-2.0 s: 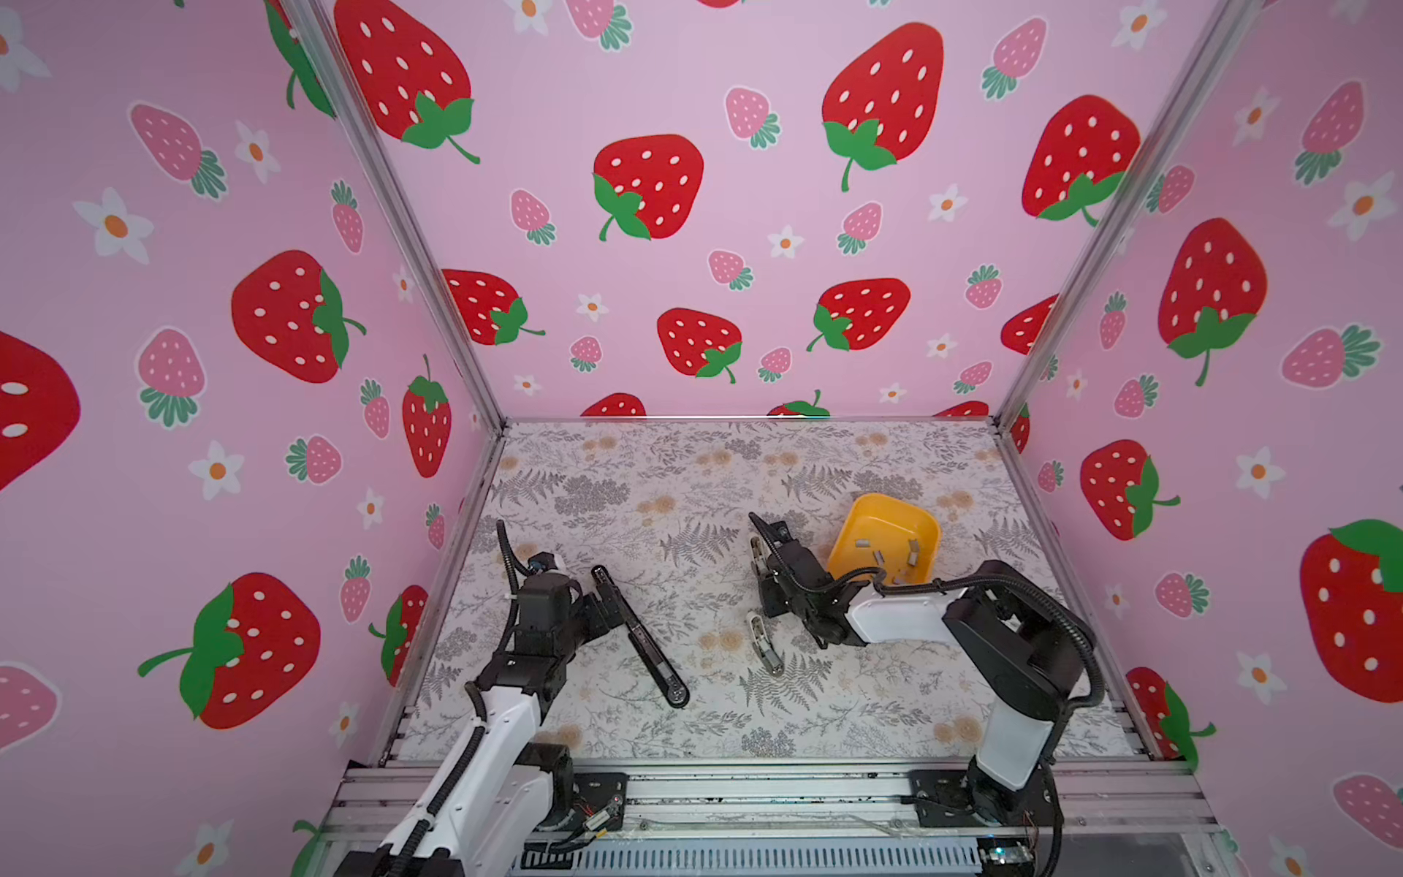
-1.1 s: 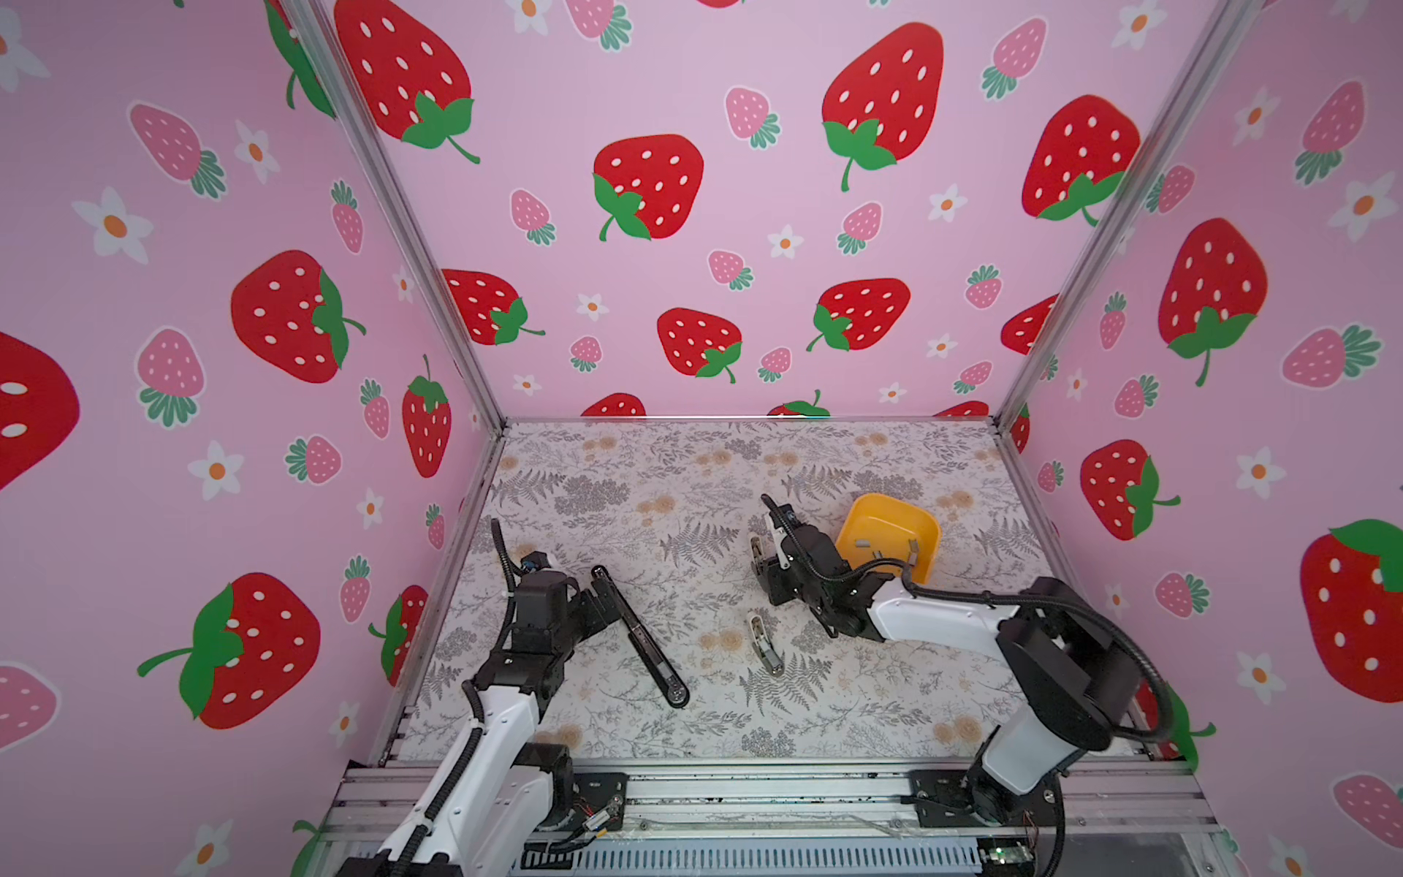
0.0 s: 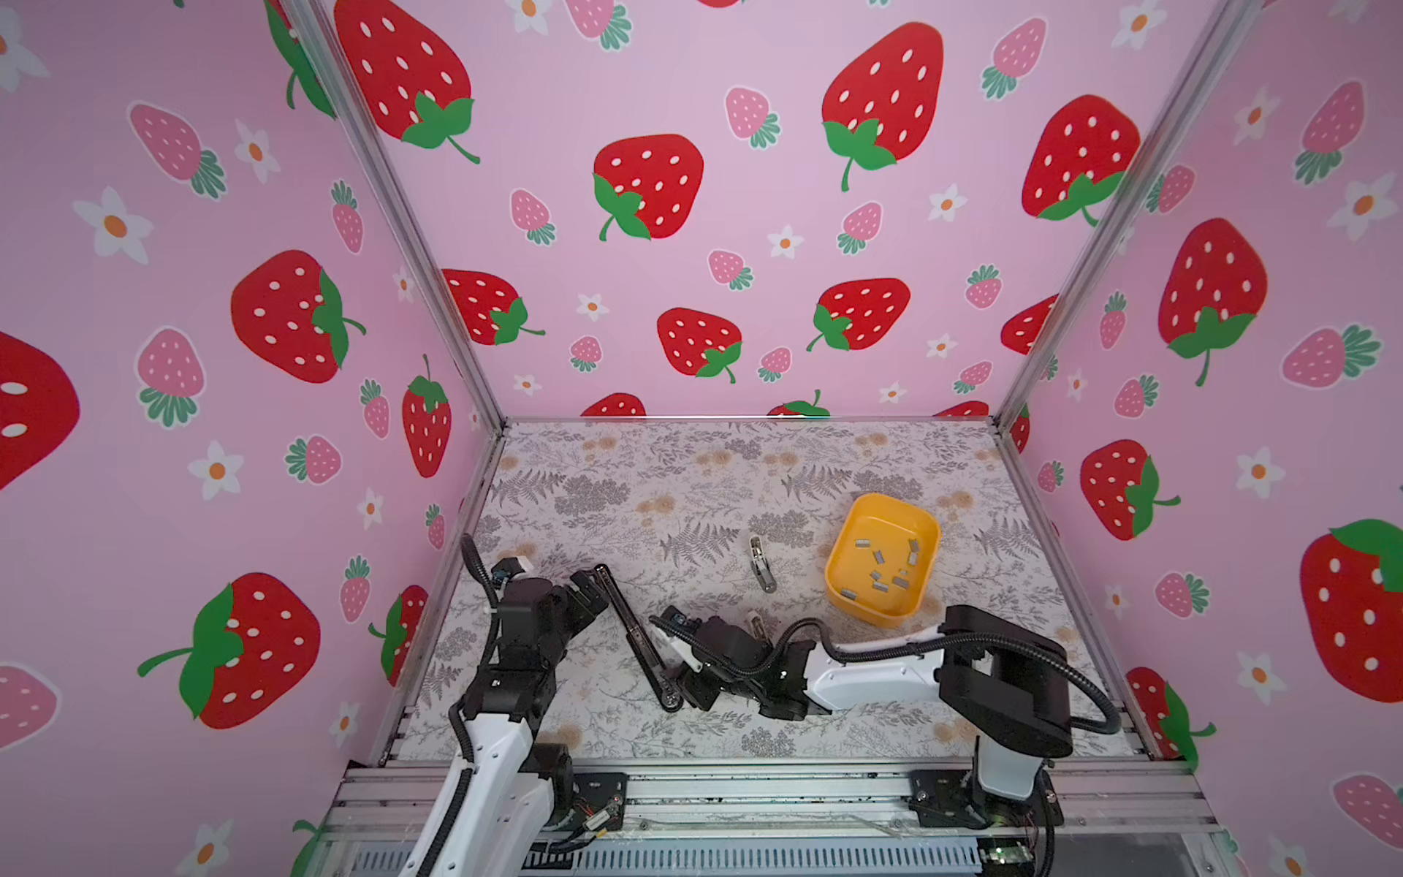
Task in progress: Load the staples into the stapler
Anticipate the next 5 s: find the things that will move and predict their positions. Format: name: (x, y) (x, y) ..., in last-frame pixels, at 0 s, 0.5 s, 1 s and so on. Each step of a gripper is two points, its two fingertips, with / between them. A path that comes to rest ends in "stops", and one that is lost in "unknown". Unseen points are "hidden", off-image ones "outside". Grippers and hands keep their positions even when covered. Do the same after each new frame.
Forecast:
black stapler: (636, 636) (636, 636) (634, 636) (645, 630) (657, 623) (665, 617) (673, 637) (679, 649) stops
robot's left gripper: (554, 606)/(594, 574) (557, 609)/(597, 577) (563, 621)/(603, 589) (567, 615)/(605, 583) (595, 607)/(631, 578) (617, 567)/(642, 547) (649, 549)/(672, 546) (660, 589)/(693, 603) (624, 589)/(671, 601) (628, 607)/(675, 614) (631, 613)/(678, 616)
robot's right gripper: (662, 675)/(682, 649) (655, 699)/(671, 677) (662, 689)/(671, 679) (680, 658)/(686, 654) (690, 647)/(696, 644) (689, 652)/(694, 648) (692, 658)/(697, 654) (692, 662)/(697, 657) (692, 664)/(701, 655) (692, 642)/(708, 628) (683, 640)/(686, 638)

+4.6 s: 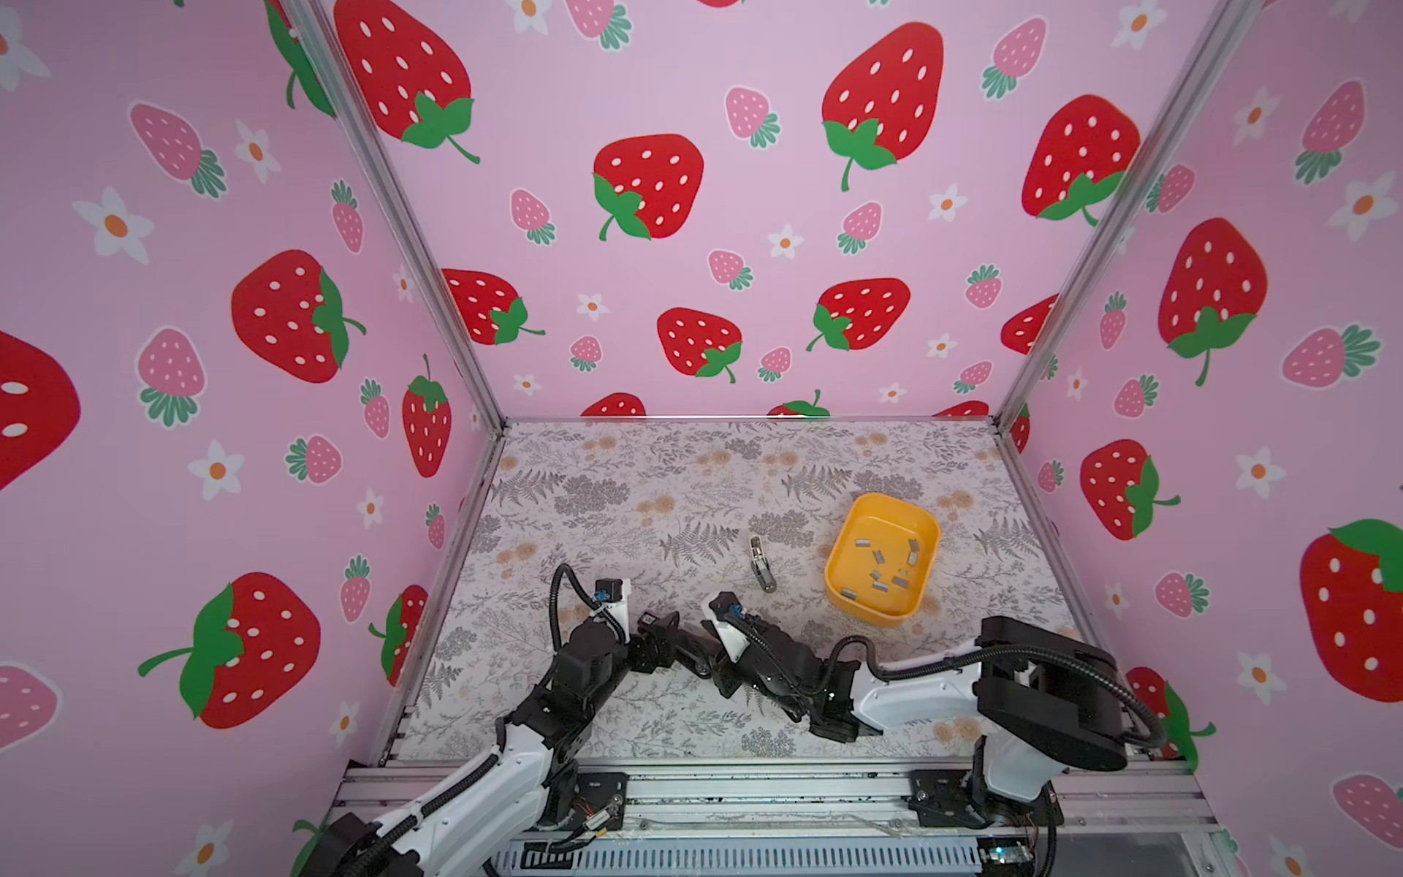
robot's left gripper: (629, 609)/(677, 615) (632, 617)/(678, 619) (637, 618)/(685, 620) (653, 568)/(702, 575) (684, 572)/(727, 582) (703, 586)/(741, 602) (743, 602)/(774, 633) (742, 604)/(773, 637) (739, 604)/(770, 636) (729, 588)/(764, 618) (687, 535)/(728, 542)
robot's right gripper: (690, 638)/(701, 628) (682, 641)/(685, 639) (688, 653)/(692, 651) (712, 634)/(739, 617) (766, 672)/(793, 655) (764, 665)/(777, 657) (763, 661)/(775, 654) (777, 649)/(789, 642) (772, 651)/(774, 650) (766, 629)/(778, 623) (758, 604)/(780, 596)

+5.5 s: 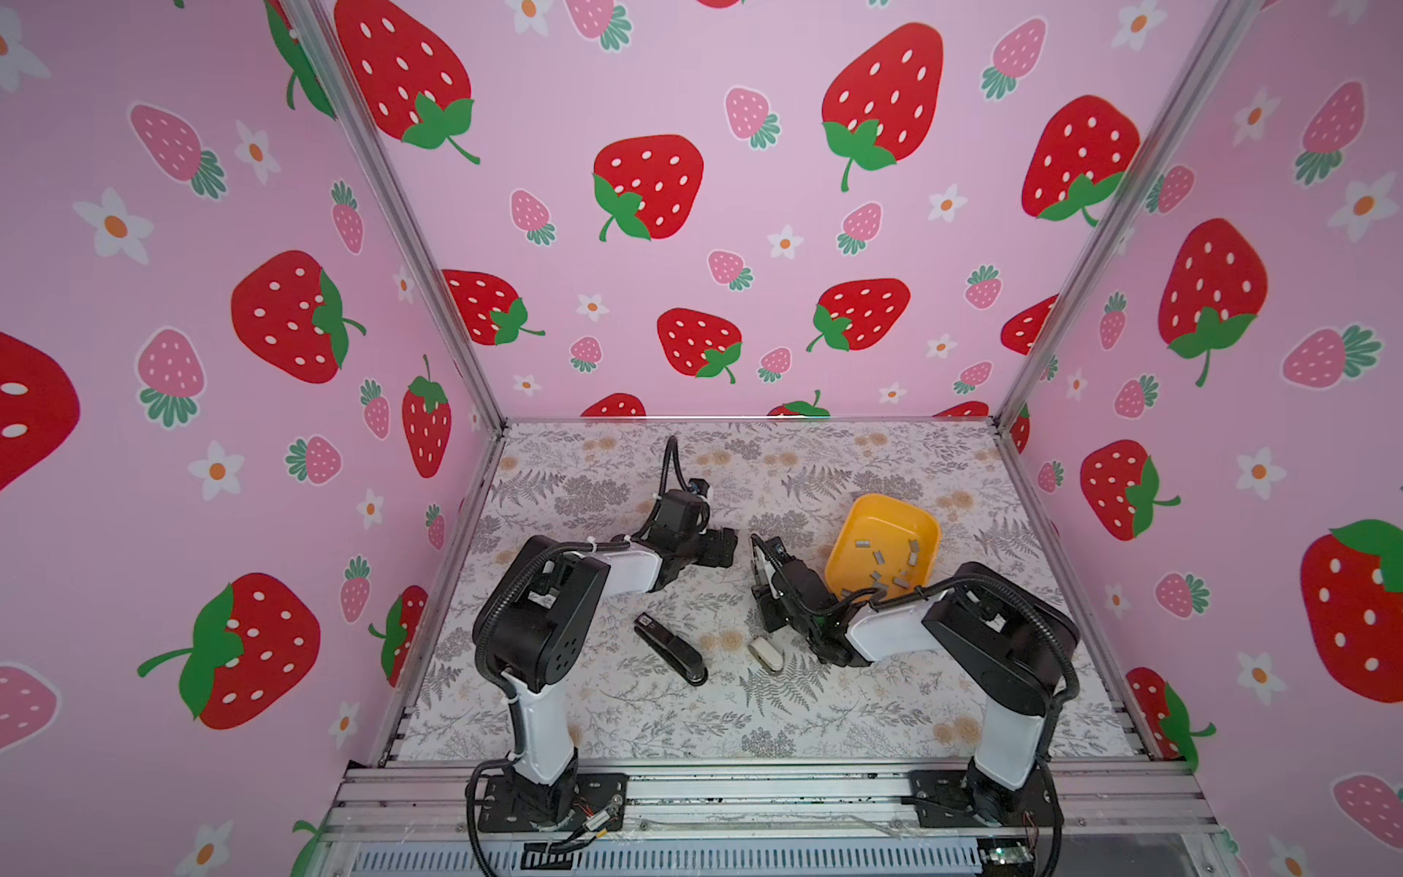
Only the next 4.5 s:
robot's left gripper: (699, 533)/(737, 540) (717, 526)/(752, 537) (730, 539)/(762, 559) (730, 538)/(762, 559) (730, 539)/(761, 560) (728, 539)/(759, 560) (726, 539)/(757, 560) (692, 505)/(733, 522) (554, 562)/(608, 558) (560, 548)/(610, 547)
robot's right gripper: (753, 591)/(771, 585) (753, 588)/(764, 584) (756, 594)/(772, 588) (761, 565)/(773, 561) (762, 592)/(768, 590) (762, 565)/(768, 563) (753, 571)/(758, 570) (810, 496)/(861, 500) (976, 566)/(1033, 593) (936, 534)/(992, 545)

